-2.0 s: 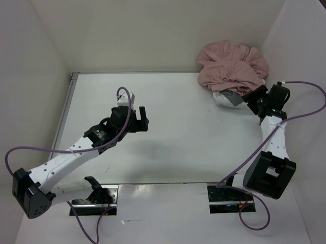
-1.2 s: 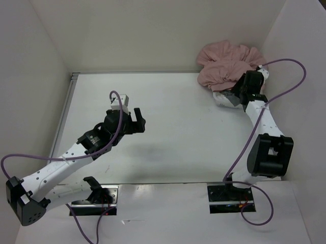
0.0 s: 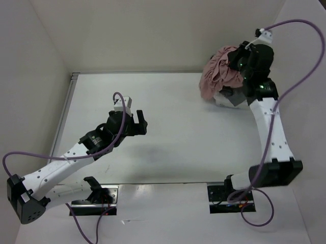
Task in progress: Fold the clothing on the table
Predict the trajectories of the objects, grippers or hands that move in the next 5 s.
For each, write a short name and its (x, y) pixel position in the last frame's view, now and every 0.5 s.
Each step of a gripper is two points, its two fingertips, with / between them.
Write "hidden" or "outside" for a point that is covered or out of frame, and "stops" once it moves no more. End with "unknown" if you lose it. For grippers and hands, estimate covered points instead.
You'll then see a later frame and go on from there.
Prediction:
pink ruffled skirt: (223, 72) (188, 145) (173, 128) (164, 129) (162, 134) (162, 134) (162, 133) (160, 132) (155, 127) stops
robot's left gripper: (129, 123)/(147, 123) (128, 122)/(145, 122) (128, 123)/(145, 122) (135, 126)/(152, 126) (152, 151)/(167, 158) (157, 156)/(160, 157) (158, 147)/(172, 151) (161, 152)/(161, 152) (160, 131)/(160, 131) stops
robot's right gripper: (230, 54)/(230, 54) (196, 99)/(196, 99) (178, 98)/(178, 98) (172, 136)/(181, 135) (181, 119)/(193, 119) (180, 127)/(191, 127) (180, 131)/(191, 132) (180, 132)/(191, 132) (175, 139)/(184, 139) (174, 135)/(182, 134) (174, 137)/(180, 137)

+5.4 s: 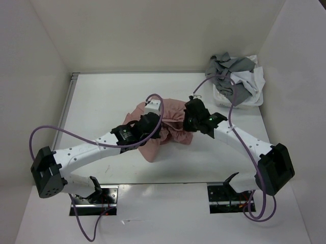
pink ruffled skirt: (159, 126) (169, 124) (174, 126) (175, 127) (174, 128) (173, 128) (173, 128) (173, 128) (177, 122) (181, 116) (181, 117)
robot's left gripper: (158, 127)/(158, 127) (147, 126)/(157, 127) (151, 128)/(163, 128) (165, 130)/(177, 129) (173, 116)/(186, 114) (174, 120)/(186, 117) (173, 114)/(184, 111) (173, 121)/(185, 118) (174, 129)/(186, 127) (167, 131)/(179, 129) (158, 132)/(172, 130)
robot's right gripper: (184, 127)/(184, 127) (195, 103)/(195, 103) (199, 102)/(199, 102) (183, 105)/(183, 105) (182, 109)/(182, 109) (182, 109)/(182, 109) (182, 109)/(182, 109) (182, 108)/(182, 108) (185, 91)/(185, 91) (196, 80)/(196, 80) (195, 87)/(195, 87)

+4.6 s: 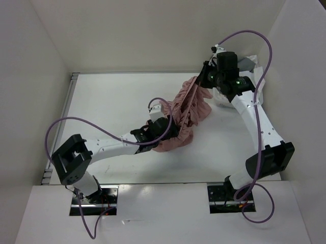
pink ruffled skirt: (182, 115) (181, 117) (180, 120) (176, 123) (175, 136) (169, 142) (166, 88) (163, 79) (162, 98) (164, 96) (165, 94)
robot's left gripper: (166, 131)/(178, 129) (157, 132)/(171, 131) (160, 132)/(165, 132) (153, 121)/(153, 121) (144, 116)/(144, 116) (142, 118)/(142, 118) (141, 68)/(141, 68) (137, 60)/(137, 60) (138, 104)/(138, 104) (140, 85)/(141, 85) (138, 64)/(139, 64)
robot's right gripper: (195, 81)/(195, 81) (195, 89)/(195, 89) (196, 90)/(196, 90) (199, 97)/(199, 97) (200, 113)/(200, 113) (189, 118)/(189, 118) (191, 65)/(191, 65) (188, 56)/(188, 56) (186, 100)/(186, 100) (186, 85)/(186, 85) (187, 60)/(187, 60)

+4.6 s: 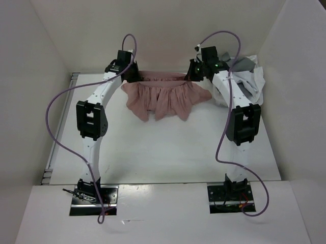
pink ruffled skirt: (165, 95) (165, 93) (165, 92) (166, 80) (168, 102) (167, 97) (166, 90) (165, 85) (166, 85) (165, 76) (165, 69)
robot's left gripper: (140, 80)/(141, 80) (139, 66)/(139, 66) (142, 83)/(142, 83) (141, 67)/(141, 67) (138, 88)/(138, 88) (140, 75)/(140, 75) (134, 28)/(134, 28) (144, 60)/(144, 60) (144, 64)/(144, 64) (140, 64)/(140, 64) (135, 40)/(135, 40)
robot's right gripper: (185, 79)/(185, 79) (187, 65)/(187, 65) (189, 83)/(189, 83) (191, 70)/(191, 70) (194, 88)/(194, 88) (194, 75)/(194, 75) (204, 38)/(204, 38) (197, 72)/(197, 72) (198, 69)/(198, 69) (196, 64)/(196, 64) (199, 35)/(199, 35)

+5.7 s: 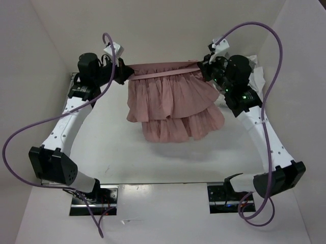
pink ruffled skirt: (172, 101) (162, 92) (161, 72) (160, 99) (159, 107) (158, 122) (158, 137) (159, 141) (159, 144) (162, 132) (163, 118)
robot's left gripper: (134, 70)/(134, 70) (136, 65)/(136, 65) (135, 64)/(135, 64) (135, 94)/(135, 94) (136, 106)/(139, 106) (136, 137)/(139, 136) (129, 159)/(141, 154) (128, 149)/(141, 143) (137, 136)/(149, 131) (143, 129)/(148, 127) (146, 109)/(151, 107)
robot's right gripper: (199, 63)/(199, 63) (193, 60)/(193, 60) (195, 66)/(195, 66) (188, 91)/(188, 91) (188, 109)/(188, 109) (178, 143)/(178, 143) (177, 173)/(180, 173) (166, 156)/(176, 158) (178, 134)/(178, 134) (176, 135)/(176, 135) (188, 110)/(188, 110)

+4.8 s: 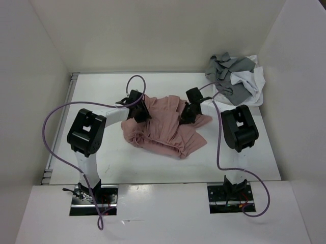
pink ruffled skirt: (164, 126) (163, 111) (162, 108) (163, 107) (164, 108) (164, 108) (163, 110) (160, 122) (157, 127) (160, 124) (161, 119)
robot's left gripper: (146, 120)/(150, 118) (144, 100)/(150, 97) (130, 83)/(145, 78) (121, 113)/(137, 112) (118, 115)/(131, 114) (123, 117)/(125, 117) (125, 121)/(125, 121) (127, 128)/(127, 128) (126, 126)/(126, 126) (133, 109)/(133, 109) (136, 100)/(136, 100)
robot's right gripper: (180, 123)/(180, 123) (191, 98)/(191, 98) (182, 83)/(191, 85) (161, 121)/(172, 117) (167, 133)/(177, 129) (173, 133)/(173, 133) (173, 133)/(173, 133) (176, 145)/(176, 145) (176, 148)/(176, 148) (183, 123)/(183, 123) (185, 108)/(185, 108)

